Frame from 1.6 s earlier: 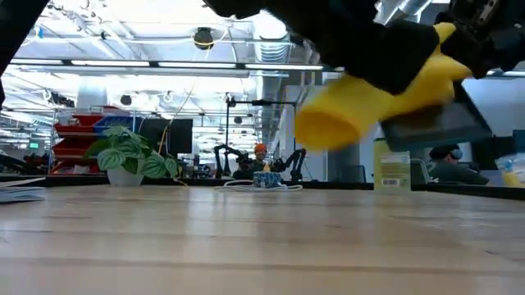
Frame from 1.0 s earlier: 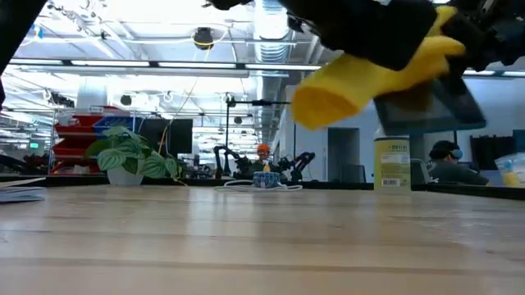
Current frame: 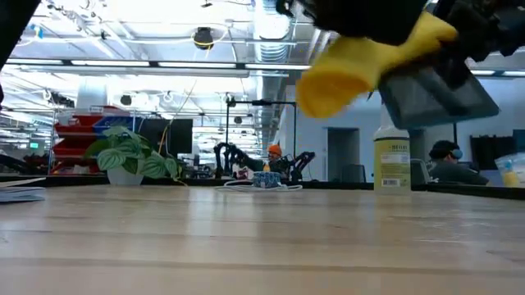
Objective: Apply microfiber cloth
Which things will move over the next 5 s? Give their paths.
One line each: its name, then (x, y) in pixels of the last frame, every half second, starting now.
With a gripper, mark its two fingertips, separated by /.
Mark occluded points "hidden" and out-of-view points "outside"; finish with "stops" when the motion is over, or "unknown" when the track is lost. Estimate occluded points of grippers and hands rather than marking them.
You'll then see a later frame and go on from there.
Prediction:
yellow microfiber cloth: (371, 62) (377, 62) (383, 61) (382, 69) (366, 47) (351, 54) (338, 72) (325, 39) (264, 46) (240, 56) (221, 35)
teal tablet: (425, 79) (424, 70) (424, 62) (418, 49) (414, 62) (417, 68) (425, 20) (433, 52) (431, 64) (427, 74) (396, 99)
left gripper: (402, 44)/(417, 23) (399, 40)/(413, 20) (395, 36)/(409, 17) (388, 47)/(404, 26) (372, 25)/(389, 9) (351, 35)/(371, 18) (358, 49)/(371, 26) (338, 18)/(356, 10) (281, 29)/(284, 22) (256, 26)/(259, 20) (238, 7)/(243, 6)
right gripper: (412, 52)/(422, 54) (412, 43)/(422, 45) (412, 33)/(422, 35) (407, 23)/(417, 25) (400, 33)/(410, 35) (401, 36)/(411, 38) (418, 0)/(428, 0) (413, 26)/(423, 29) (412, 34)/(422, 37) (401, 42)/(412, 45) (370, 66)/(381, 70)

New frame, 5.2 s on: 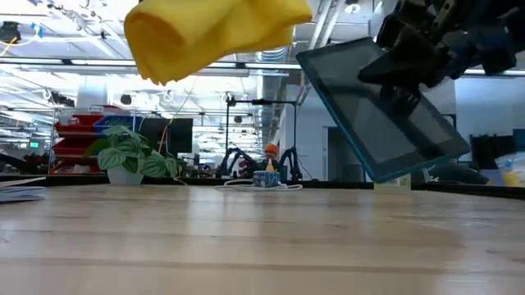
yellow microfiber cloth: (213, 26) (254, 34) (322, 44) (348, 66) (345, 29) (338, 75) (338, 56) (291, 30) (270, 22) (267, 26) (264, 29)
teal tablet: (383, 109) (378, 102) (377, 93) (371, 51) (394, 80) (374, 64) (390, 97) (371, 131) (363, 154) (364, 171) (365, 188)
left gripper: (231, 0)/(236, 0) (277, 0)/(282, 0) (333, 15)/(341, 7) (353, 39)/(358, 29) (341, 8)/(349, 2) (346, 57)/(351, 48) (341, 34)/(348, 26) outside outside outside (284, 1)/(289, 0)
right gripper: (358, 76)/(369, 79) (353, 70)/(364, 74) (349, 66)/(361, 69) (351, 26)/(363, 29) (363, 51)/(374, 54) (354, 36)/(366, 39) (361, 66)/(372, 69) (339, 97)/(351, 101) (334, 123)/(347, 129) (340, 147)/(354, 154) (346, 170)/(361, 179)

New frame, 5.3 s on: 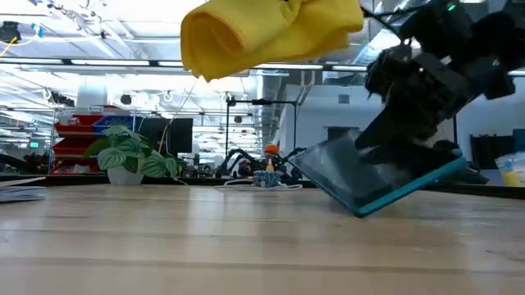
yellow microfiber cloth: (267, 28) (256, 29) (261, 31) (261, 34) (262, 37) (262, 41) (273, 54) (331, 79) (392, 111) (434, 146) (454, 147)
teal tablet: (377, 171) (389, 193) (374, 210) stops
left gripper: (285, 1)/(290, 0) (277, 0)/(282, 0) (281, 3)/(285, 0) (285, 7)/(290, 3) (290, 11)/(295, 6) (293, 15)/(298, 9) (288, 23)/(295, 15) (270, 37)/(284, 31) (259, 47)/(277, 42) (254, 54)/(272, 49) (240, 87)/(257, 85)
right gripper: (355, 146)/(369, 155) (354, 170)/(371, 177) (352, 136)/(369, 125) (335, 104)/(380, 106) (317, 71)/(391, 87) (303, 46)/(400, 74) (312, 50)/(401, 80) (362, 63)/(403, 71) (403, 73)/(423, 69) (425, 90)/(459, 84) (456, 70)/(495, 70)

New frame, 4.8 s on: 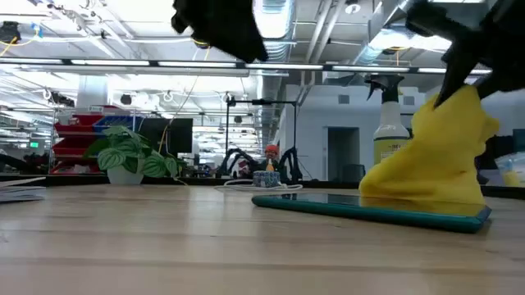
yellow microfiber cloth: (438, 157) (486, 154) (500, 158) (486, 166) (480, 173) (481, 174) (481, 174) (480, 172) (477, 174) (478, 178) (477, 181)
teal tablet: (374, 210) (374, 210) (374, 210) (374, 210) (374, 210) (374, 210) (374, 210) (381, 209) (381, 209) (384, 205) (387, 202)
left gripper: (249, 63)/(267, 60) (243, 116)/(260, 110) (251, 133)/(267, 122) (253, 130)/(270, 120) (248, 128)/(267, 113) (244, 138)/(265, 118) (274, 203)/(293, 192) (298, 213)/(314, 203) (299, 212)/(314, 202) (300, 209)/(313, 201) (302, 205)/(315, 198)
right gripper: (434, 107)/(471, 98) (497, 83)/(513, 86) (509, 109)/(523, 112) (506, 145)/(523, 148) (492, 144)/(517, 145) (455, 132)/(491, 129) (402, 166)/(429, 170) (379, 190)/(398, 195) (368, 197)/(387, 200) (386, 194)/(402, 196) (400, 185)/(419, 190)

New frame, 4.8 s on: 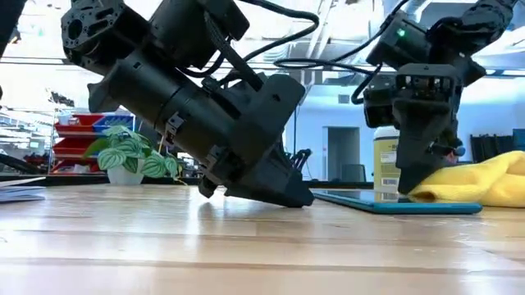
yellow microfiber cloth: (479, 181) (475, 182) (449, 182) (439, 176) (434, 168) (423, 159) (396, 147) (392, 142) (394, 143) (398, 147) (402, 151)
teal tablet: (387, 202) (387, 202) (381, 202) (374, 184) (368, 160) (359, 133) (346, 97) (345, 86) (344, 86) (336, 92) (328, 98)
left gripper: (300, 207)/(313, 200) (306, 203)/(318, 194) (309, 200)/(318, 191) (297, 183)/(305, 173) (281, 161)/(288, 151) (265, 134)/(273, 122) (265, 93)/(272, 74) (301, 79)/(311, 53) (323, 73)/(334, 41) (323, 68)/(333, 47) (323, 64)/(332, 53)
right gripper: (400, 193)/(415, 193) (400, 174)/(425, 185) (368, 176)/(394, 189) (355, 161)/(378, 172) (350, 140)/(370, 150) (343, 116)/(359, 124) (331, 81)/(346, 88) (331, 71)/(346, 78) (333, 73)/(348, 80) (338, 86)/(360, 93) (344, 100)/(371, 106)

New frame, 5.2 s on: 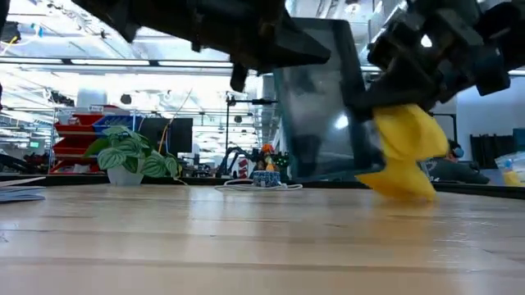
yellow microfiber cloth: (404, 152) (417, 178) (423, 184) (423, 184) (423, 184) (423, 184) (422, 184) (396, 182) (387, 183) (387, 183) (373, 183)
teal tablet: (325, 100) (273, 98) (246, 120) (239, 132) stops
left gripper: (323, 62)/(331, 55) (279, 63)/(287, 58) (250, 83)/(259, 81) (240, 93)/(248, 93) stops
right gripper: (346, 105)/(376, 111) (373, 144)/(399, 135) (387, 106)/(413, 100) (424, 122)/(472, 129) (455, 166)/(519, 192) (458, 166)/(518, 197) (444, 160)/(503, 188) (384, 124)/(422, 159) (421, 146)/(500, 164) (427, 163)/(486, 187) (398, 167)/(432, 194)

